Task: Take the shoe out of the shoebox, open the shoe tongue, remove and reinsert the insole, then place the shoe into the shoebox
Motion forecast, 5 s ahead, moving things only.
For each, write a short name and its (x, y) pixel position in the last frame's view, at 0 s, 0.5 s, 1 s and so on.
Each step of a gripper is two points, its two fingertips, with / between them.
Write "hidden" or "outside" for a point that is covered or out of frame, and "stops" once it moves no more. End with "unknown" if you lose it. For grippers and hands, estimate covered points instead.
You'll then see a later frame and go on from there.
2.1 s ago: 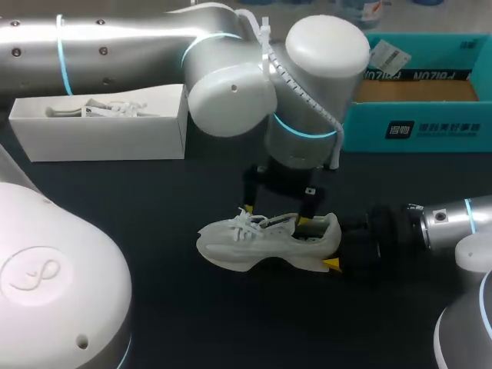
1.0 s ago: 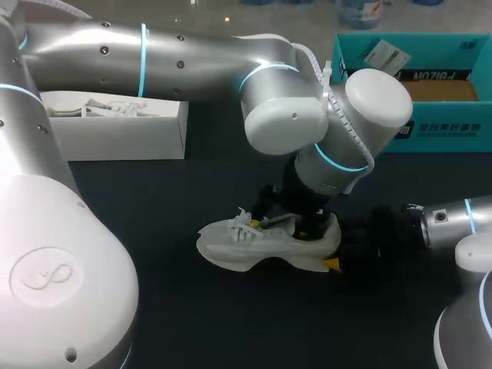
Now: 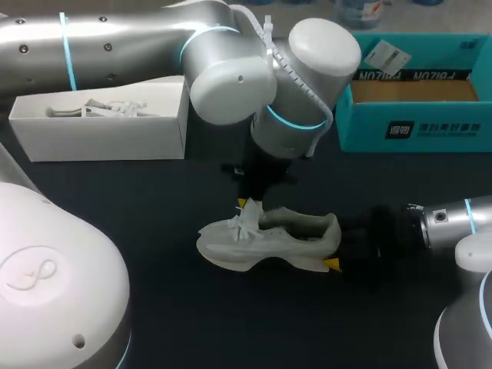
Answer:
robot's left gripper: (243, 204)/(245, 204) (236, 210)/(265, 214) (240, 211)/(252, 212) (224, 216)/(226, 217) (221, 211)/(234, 214) (211, 196)/(247, 221) (222, 191)/(241, 229) (247, 195)/(248, 236) (256, 199)/(247, 236) (272, 221)/(270, 230) (294, 222)/(294, 223)

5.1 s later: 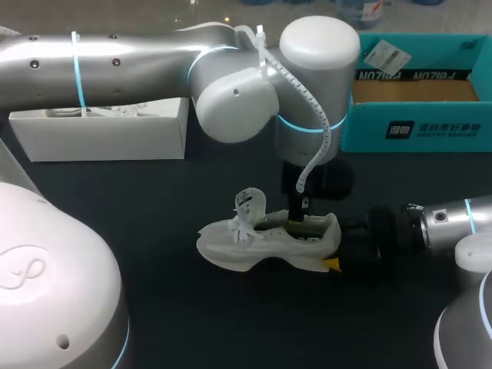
robot's left gripper: (295, 222)/(295, 222) (289, 230)/(289, 231) (284, 245)/(284, 246) (284, 241)/(283, 248) (286, 236)/(283, 248) (283, 247)/(280, 256) (279, 251)/(278, 253) (282, 243)/(282, 245) (278, 232)/(278, 233) (273, 228)/(273, 230) (285, 236)/(285, 237)

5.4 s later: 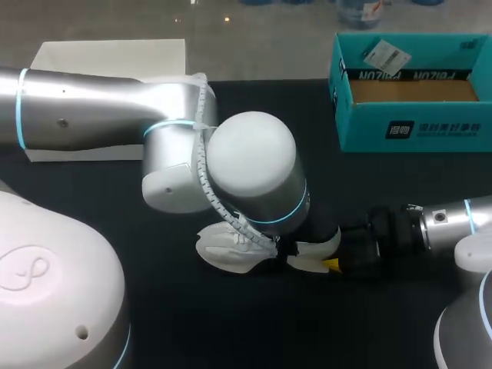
blue insole: (274, 236) (276, 234) (278, 233) (289, 228) (307, 178) (291, 151) (279, 124) (266, 87) (258, 68) (254, 62) (254, 62)
robot's left gripper: (295, 230)/(293, 247) (294, 223)/(293, 243) (294, 230)/(294, 234) (304, 224)/(304, 227) (315, 160)/(316, 162) (291, 123)/(292, 124) (287, 113)/(287, 114) (263, 55)/(263, 55) (257, 40)/(256, 40) stops
robot's right gripper: (323, 263)/(323, 236) (323, 263)/(323, 236) (323, 263)/(323, 236) (323, 263)/(323, 236) (323, 263)/(323, 236) (323, 263)/(323, 236) (323, 263)/(323, 236) (323, 263)/(323, 236) (323, 263)/(323, 236) (323, 263)/(323, 236) (340, 269)/(337, 232)

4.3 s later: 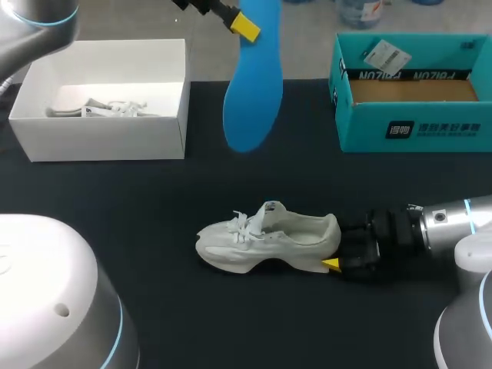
blue insole: (254, 62) (254, 62) (254, 62) (254, 62) (254, 62) (256, 55) (257, 50) (257, 47) (257, 43) stops
robot's left gripper: (256, 37)/(256, 37) (256, 36)/(256, 36) (256, 36)/(256, 36) (256, 36)/(256, 36) (256, 36)/(256, 36) (256, 36)/(256, 36) (259, 17)/(259, 16) stops
robot's right gripper: (323, 263)/(323, 236) (328, 268)/(327, 233) (352, 269)/(350, 231) (351, 256)/(346, 218) (357, 253)/(352, 215) (372, 248)/(365, 210) (375, 246)/(368, 209) (369, 241)/(364, 204) (346, 213)/(343, 179) (324, 208)/(323, 178) (315, 220)/(315, 191)

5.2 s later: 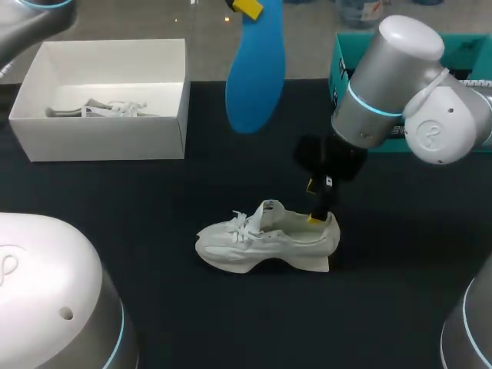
white sneaker: (268, 241) (268, 241) (268, 241) (271, 236) (289, 211) (304, 207) (305, 212) (313, 218) (324, 216) (316, 211) (304, 212)
robot's right gripper: (312, 223)/(312, 194) (307, 231)/(307, 204) (303, 237)/(304, 218) (303, 223)/(303, 222) (323, 195)/(323, 194) (338, 188)/(338, 187) (340, 196)/(340, 195) (349, 215)/(350, 214) (356, 215)/(358, 215) (343, 210)/(345, 210) (321, 225)/(323, 226)

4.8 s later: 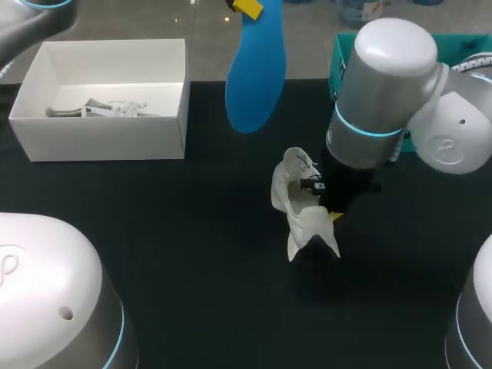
white sneaker: (306, 208) (301, 218) (301, 228) (301, 238) (301, 246) stops
robot's right gripper: (327, 218)/(329, 218) (320, 233)/(322, 233) (324, 252)/(326, 252) (312, 261)/(325, 263) (293, 235)/(333, 243) (301, 190)/(334, 202) (304, 193)/(339, 204) (288, 173)/(316, 186) (293, 147)/(304, 172) (289, 138)/(294, 172) (286, 133)/(292, 167)

